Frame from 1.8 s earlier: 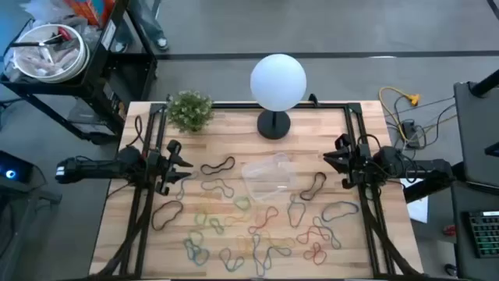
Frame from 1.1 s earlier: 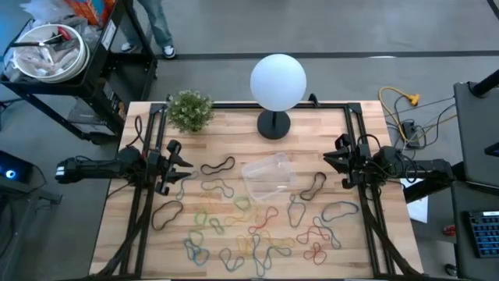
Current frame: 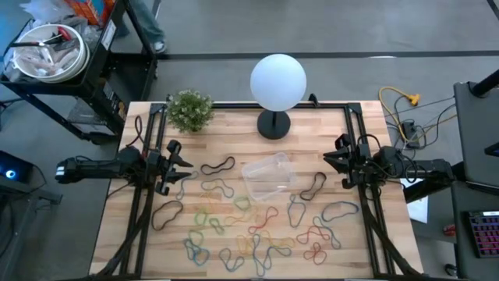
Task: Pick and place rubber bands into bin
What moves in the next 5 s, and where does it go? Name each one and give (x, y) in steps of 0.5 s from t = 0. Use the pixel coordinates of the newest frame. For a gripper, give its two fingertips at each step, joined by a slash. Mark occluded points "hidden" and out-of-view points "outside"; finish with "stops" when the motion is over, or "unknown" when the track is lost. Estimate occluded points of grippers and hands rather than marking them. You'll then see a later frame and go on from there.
robot's left gripper: (196, 169)/(194, 175) (196, 169)/(194, 175) (196, 169)/(194, 175) (190, 156)/(187, 161) (187, 153)/(183, 157) (193, 155)/(190, 158) (214, 164)/(213, 169) (214, 178)/(214, 183) (210, 175)/(211, 180) (209, 175)/(210, 180) (207, 168)/(209, 173)
robot's right gripper: (323, 158)/(323, 155) (330, 151)/(329, 148) (338, 146)/(337, 144) (340, 145)/(339, 143) (337, 149)/(335, 147) (328, 151)/(327, 149) (312, 160)/(312, 157) (321, 156)/(320, 154) stops

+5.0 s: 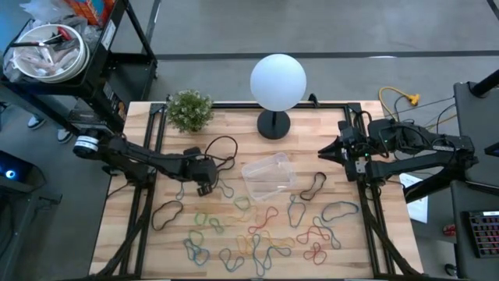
black rubber band: (218, 165) (218, 165) (218, 165) (220, 165) (227, 167) (239, 171) (252, 176) (257, 175) (261, 176) (263, 180) (264, 182)
robot's left gripper: (207, 168)/(209, 173) (210, 170)/(212, 175) (211, 172)/(212, 175) (212, 174)/(212, 174) (223, 166)/(223, 166) (240, 159)/(240, 159) (258, 172)/(258, 172) (264, 174)/(264, 174) (260, 168)/(260, 170) (260, 169)/(261, 174) (256, 188)/(257, 192)
robot's right gripper: (318, 157)/(317, 154) (316, 157)/(316, 155) (315, 158)/(315, 155) (315, 158)/(315, 155) (315, 158)/(315, 155) (315, 155)/(315, 152) (315, 155)/(315, 152) (315, 155)/(315, 152) (325, 164)/(325, 162) (326, 175)/(326, 173) (321, 179)/(321, 177)

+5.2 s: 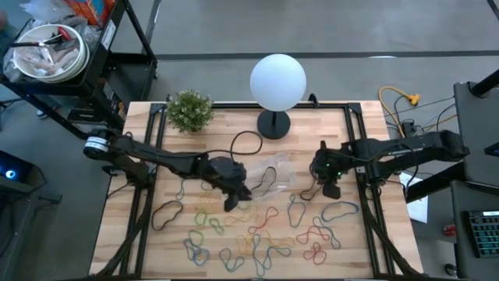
thick black rubber band: (313, 187) (313, 187) (313, 187) (313, 187) (313, 187) (312, 189) (311, 185) (297, 179) (276, 183) (266, 182) (264, 175)
robot's left gripper: (249, 195)/(249, 199) (227, 187)/(228, 191) (224, 185)/(225, 190) (224, 185)/(225, 190) (225, 185)/(225, 189) (225, 185)/(225, 189) (225, 183)/(226, 187) (226, 179)/(227, 184) (227, 180)/(228, 184) (229, 182)/(230, 187) (230, 183)/(231, 187)
robot's right gripper: (317, 185)/(317, 183) (314, 193)/(313, 190) (316, 194)/(316, 192) (316, 192)/(316, 190) (317, 193)/(317, 191) (316, 195)/(316, 195) (316, 194)/(316, 194) (302, 182)/(302, 182) (279, 186)/(279, 186) (267, 176)/(267, 175) (265, 170)/(265, 170)

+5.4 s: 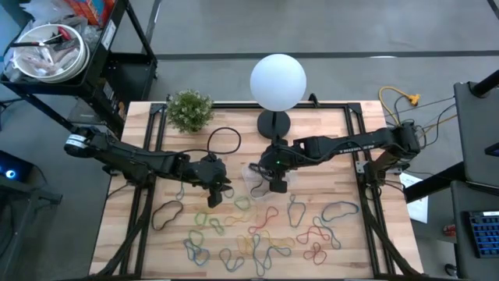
yellow rubber band: (208, 202) (208, 202) (208, 202) (208, 202) (208, 202) hidden hidden hidden hidden hidden (224, 197)
thin grey-blue rubber band: (218, 187) (218, 187) (218, 187) (218, 187) (218, 187) (218, 187) (218, 187) (218, 187) (218, 187) (218, 188) (227, 195)
robot's left gripper: (231, 182)/(231, 187) (230, 184)/(231, 188) (210, 201)/(211, 205) (207, 197)/(208, 201) (200, 198)/(199, 203) (202, 200)/(200, 204) (199, 199)/(197, 203) (199, 200)/(198, 203) (200, 202)/(200, 202) (213, 200)/(213, 200) (227, 194)/(227, 194)
robot's right gripper: (265, 171)/(265, 168) (265, 175)/(265, 169) (283, 193)/(281, 188) (301, 188)/(300, 184) (306, 186)/(304, 182) (306, 187)/(305, 183) (306, 187)/(305, 184) (305, 187)/(305, 184) (305, 186)/(305, 183) (318, 185)/(317, 182) (325, 175)/(324, 173)

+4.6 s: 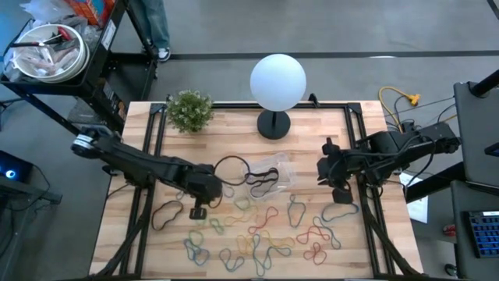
yellow rubber band: hidden (224, 197) (235, 202) (220, 203) (209, 203) (229, 201) (248, 181) (262, 178) stops
thin grey-blue rubber band: (219, 188) (228, 197) (237, 204) (235, 208) stops
robot's left gripper: (215, 199)/(215, 199) (231, 189)/(231, 189) (237, 197)/(237, 197) (216, 202)/(216, 202) (199, 205)/(199, 205) (235, 192)/(235, 192) (251, 171)/(251, 171) (262, 172)/(262, 172) (263, 171)/(263, 172) (260, 178)/(260, 182) (245, 177)/(245, 181)
robot's right gripper: (319, 184)/(319, 181) (326, 173)/(326, 170) (328, 170)/(328, 168) (328, 171)/(327, 168) (323, 172)/(323, 169) (322, 173)/(322, 170) (322, 172)/(322, 169) (322, 171)/(321, 169) (322, 171)/(321, 169) (323, 173)/(322, 170) (335, 192)/(335, 190)

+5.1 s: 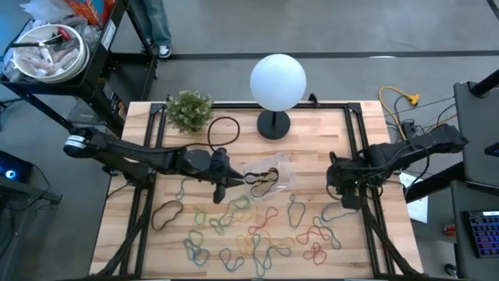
thick blue rubber band: (339, 211) (339, 211) (339, 211) (339, 211) (339, 211) (328, 212) (315, 205) (305, 187) (292, 176) (279, 172) (274, 173)
robot's right gripper: (337, 195)/(337, 193) (333, 201)/(333, 199) (332, 205)/(331, 202) (334, 205)/(333, 202) (332, 205)/(332, 204) (321, 208)/(321, 208) (309, 199)/(309, 199) (303, 174)/(303, 174) (291, 163)/(291, 163) (278, 159)/(278, 159) (272, 170)/(272, 170)

